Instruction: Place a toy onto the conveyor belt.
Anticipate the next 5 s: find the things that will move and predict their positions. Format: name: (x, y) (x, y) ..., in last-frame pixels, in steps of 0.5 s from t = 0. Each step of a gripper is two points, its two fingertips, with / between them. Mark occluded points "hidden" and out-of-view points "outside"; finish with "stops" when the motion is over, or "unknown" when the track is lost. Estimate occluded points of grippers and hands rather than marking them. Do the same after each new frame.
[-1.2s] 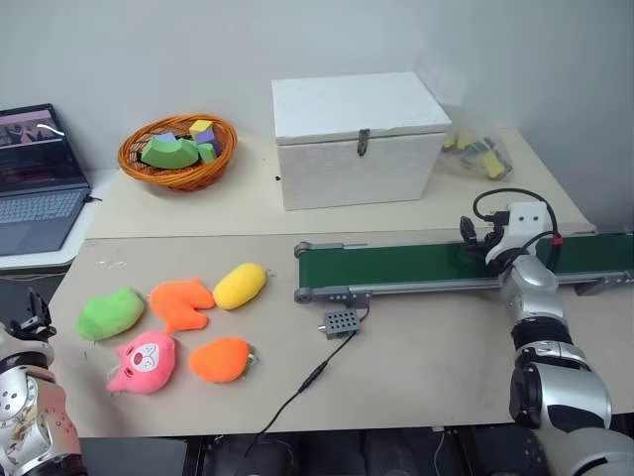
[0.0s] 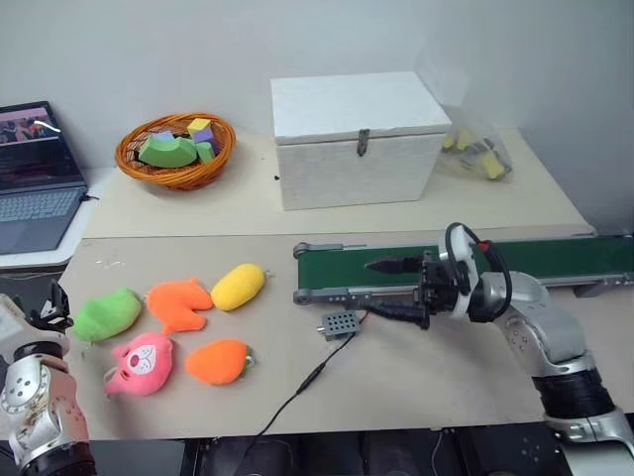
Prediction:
green plush toy: (107, 314) (107, 314) (107, 314) (115, 308) (125, 301) (157, 283) (229, 247) (301, 210) (336, 254) (368, 254) (422, 251)
left gripper: (54, 281)/(62, 300) (60, 299)/(63, 314) (65, 322)/(61, 331) (81, 317)/(77, 326) (104, 309)/(100, 320) (141, 293)/(140, 300) (209, 250)/(216, 258) (276, 208)/(291, 215) (303, 244)/(330, 270) (299, 244)/(322, 264) (299, 245)/(314, 260)
right gripper: (358, 305)/(364, 266) (349, 322)/(353, 278) (346, 317)/(352, 276) (346, 315)/(353, 274) (346, 312)/(354, 272) (345, 310)/(354, 270) (342, 307)/(352, 267) (340, 303)/(351, 264) (344, 293)/(359, 255) (345, 288)/(362, 250) (348, 286)/(365, 248)

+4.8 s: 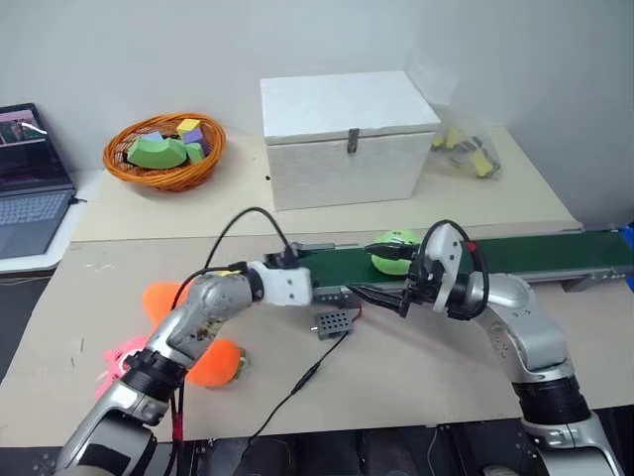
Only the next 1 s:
green plush toy: (397, 252) (459, 249) (509, 245)
left gripper: (298, 245)/(316, 252) (300, 246)/(310, 272) (301, 246)/(311, 273)
right gripper: (346, 287)/(363, 248) (351, 286)/(368, 249) (386, 288)/(403, 255)

